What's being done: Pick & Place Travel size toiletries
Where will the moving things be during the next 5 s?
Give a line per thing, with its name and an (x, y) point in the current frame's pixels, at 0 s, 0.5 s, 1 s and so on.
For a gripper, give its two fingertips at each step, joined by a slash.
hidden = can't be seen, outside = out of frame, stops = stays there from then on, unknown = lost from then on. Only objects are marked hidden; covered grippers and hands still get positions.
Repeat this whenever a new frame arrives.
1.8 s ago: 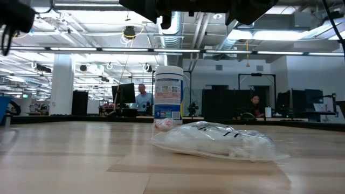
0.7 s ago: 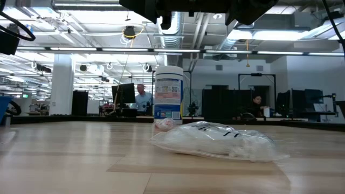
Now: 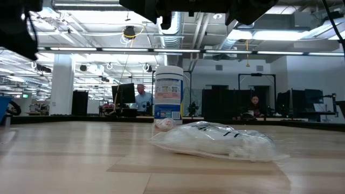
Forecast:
robot's left gripper: (36, 60)/(36, 54) (80, 55)/(81, 53) (118, 54)/(113, 57) (149, 86)/(145, 91) (130, 88)/(126, 89) (99, 33)/(89, 28) (98, 33)/(90, 26) (98, 33)/(90, 26) (101, 34)/(93, 28) (101, 39)/(93, 34) (101, 37)/(93, 32)
robot's right gripper: outside/(121, 2) outside/(120, 0) outside outside outside outside outside (165, 73)/(178, 76) (167, 92)/(182, 98) (156, 113)/(167, 117) (157, 135)/(164, 134)

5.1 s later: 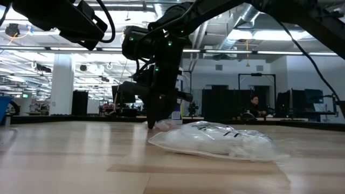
robot's left gripper: (101, 37)/(93, 31) (102, 36)/(93, 30) (103, 33)/(95, 27) (114, 36)/(109, 29) (129, 24)/(124, 14) (145, 18)/(139, 7) (153, 2)/outside outside (153, 15)/outside (152, 11)/outside (145, 1)/outside
robot's right gripper: (156, 137)/(162, 136) (159, 92)/(161, 92) (181, 6)/(182, 5) outside outside outside outside outside outside (155, 8)/(153, 5) (155, 6)/outside

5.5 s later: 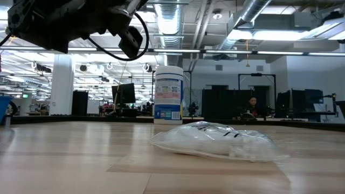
small plastic bag with pink and white toiletries: hidden hidden hidden hidden hidden hidden hidden hidden hidden (80, 1) (94, 3)

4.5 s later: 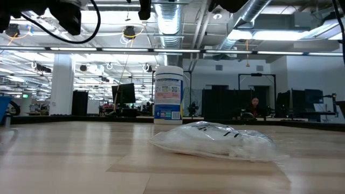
small plastic bag with pink and white toiletries: (80, 1) (94, 3) (96, 8) (93, 12) (93, 14) (90, 13) hidden hidden hidden hidden hidden
robot's left gripper: outside outside outside outside outside outside (90, 0)/outside outside outside outside outside
robot's right gripper: outside outside outside outside/(96, 0) (97, 1)/(97, 2) outside/(104, 8) outside (187, 8)/(191, 14) (183, 0)/(187, 7) outside outside/(180, 2)

